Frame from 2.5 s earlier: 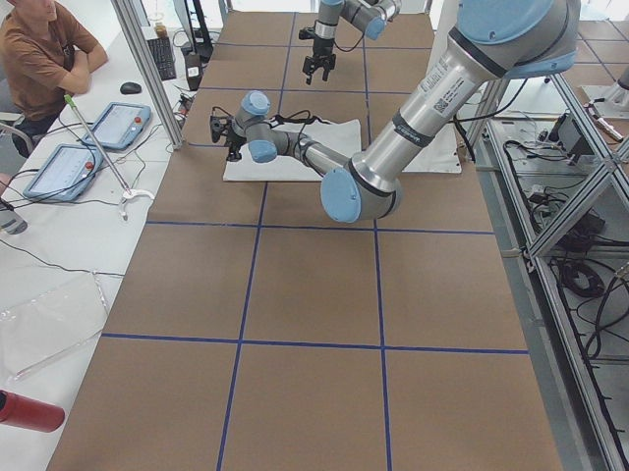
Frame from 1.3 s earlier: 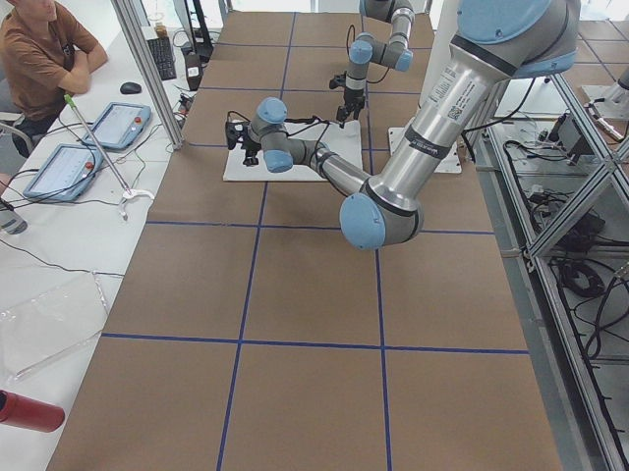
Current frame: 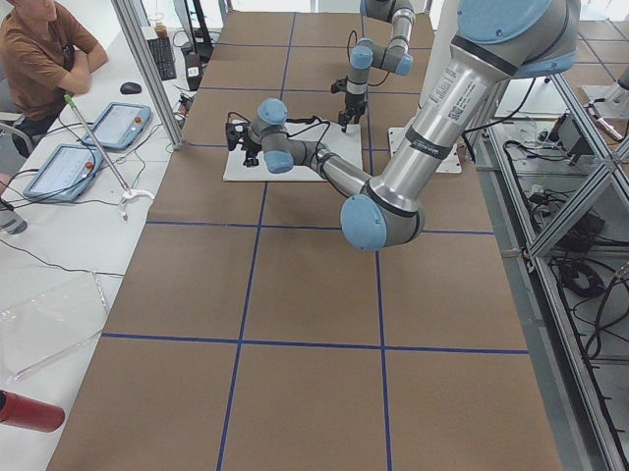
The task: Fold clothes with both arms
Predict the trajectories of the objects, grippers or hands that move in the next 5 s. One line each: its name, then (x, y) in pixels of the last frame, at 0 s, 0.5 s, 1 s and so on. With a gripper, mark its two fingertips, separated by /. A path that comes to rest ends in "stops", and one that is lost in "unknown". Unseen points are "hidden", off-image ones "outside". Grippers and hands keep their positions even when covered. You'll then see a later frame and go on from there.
white shirt with black trim: (293, 150) (293, 150) (293, 150) (294, 150) (295, 150) (296, 149) (297, 149) (297, 149) (298, 148) (306, 148) (305, 148)
robot's left gripper: (245, 165)/(243, 151) (244, 164)/(242, 150) (276, 155)/(273, 141) (336, 160)/(329, 146) (357, 172)/(348, 159) (362, 179)/(352, 166) (367, 182)/(357, 169) (365, 179)/(360, 173) (365, 167)/(365, 166) (376, 144)/(376, 144) (345, 137)/(345, 137)
robot's right gripper: (345, 133)/(354, 128) (349, 132)/(350, 131) (349, 129)/(349, 129) (352, 128)/(353, 127) (353, 128)/(354, 128) (353, 128)/(354, 128) (353, 128)/(354, 128) (354, 128)/(355, 128) (355, 126)/(356, 126) (367, 117)/(368, 116) (337, 103)/(338, 103)

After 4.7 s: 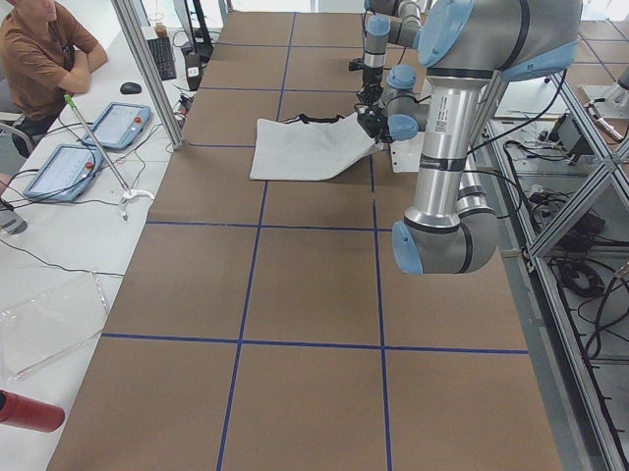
white shirt with black trim: (311, 147) (300, 148) (293, 149) (287, 150) stops
robot's left gripper: (368, 141)/(367, 140) (326, 138)/(325, 137) (293, 143)/(293, 143) (270, 152)/(270, 152) (236, 167)/(234, 158) (219, 171)/(220, 157) (206, 198)/(214, 184) (201, 244)/(217, 230) (216, 267)/(237, 249) (217, 271)/(240, 251) (224, 279)/(245, 255)
robot's right gripper: (359, 109)/(360, 109) (319, 101)/(320, 101) (291, 106)/(293, 106) (276, 112)/(278, 112) (250, 108)/(264, 107) (241, 91)/(258, 89) (254, 63)/(264, 57) (269, 35)/(273, 27) (284, 17)/(284, 8) (287, 12)/(287, 3) (292, 14)/(292, 6)

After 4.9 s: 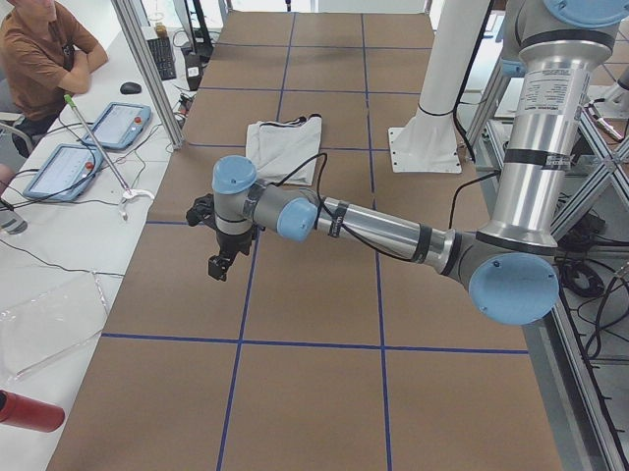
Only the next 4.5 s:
robot's left gripper: (221, 278)/(243, 255) (226, 287)/(245, 258) (240, 291)/(254, 261) (240, 293)/(254, 262) (241, 291)/(255, 261) (242, 294)/(256, 263) (240, 303)/(254, 272) (247, 310)/(259, 279) (244, 305)/(257, 274) (245, 304)/(258, 273)
robot's right gripper: (289, 13)/(289, 5) (296, 15)/(297, 8) (300, 15)/(301, 8) (302, 15)/(303, 8) (302, 15)/(302, 8) (303, 16)/(303, 8) (308, 18)/(308, 11) stops

